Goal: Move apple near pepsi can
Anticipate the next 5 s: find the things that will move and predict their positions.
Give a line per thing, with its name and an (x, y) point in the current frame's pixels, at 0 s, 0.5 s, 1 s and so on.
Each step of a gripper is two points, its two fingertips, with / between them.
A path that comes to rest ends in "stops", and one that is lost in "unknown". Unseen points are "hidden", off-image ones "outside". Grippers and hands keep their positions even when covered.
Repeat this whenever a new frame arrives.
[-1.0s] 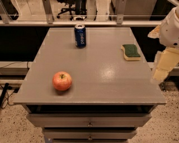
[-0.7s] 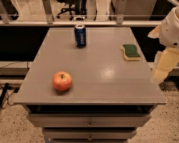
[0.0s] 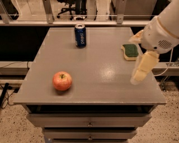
red apple: (62, 81) (62, 81) (62, 81) (62, 81) (62, 81) (62, 81) (62, 81) (65, 78) (76, 65) (78, 60) (85, 49)
robot gripper: (134, 83)/(129, 41) (109, 88)/(107, 49) (88, 95)/(88, 57) (73, 98)/(77, 62) (63, 98)/(70, 64) (59, 97)/(66, 66) (55, 95)/(62, 71) (60, 89)/(65, 70) (71, 75)/(76, 58) (73, 70)/(78, 53) (80, 58)/(85, 43)

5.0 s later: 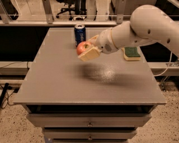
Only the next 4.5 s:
red apple: (85, 49) (89, 42) (91, 38) (90, 38) (89, 41) (89, 43) stops
robot gripper: (80, 58)/(85, 43) (83, 49)/(89, 36) (85, 44)/(92, 33) (84, 44)/(91, 34) (83, 46)/(90, 36) (82, 48)/(90, 38) (81, 48)/(89, 37) (79, 50)/(90, 34) (81, 51)/(94, 32) (92, 51)/(106, 28)

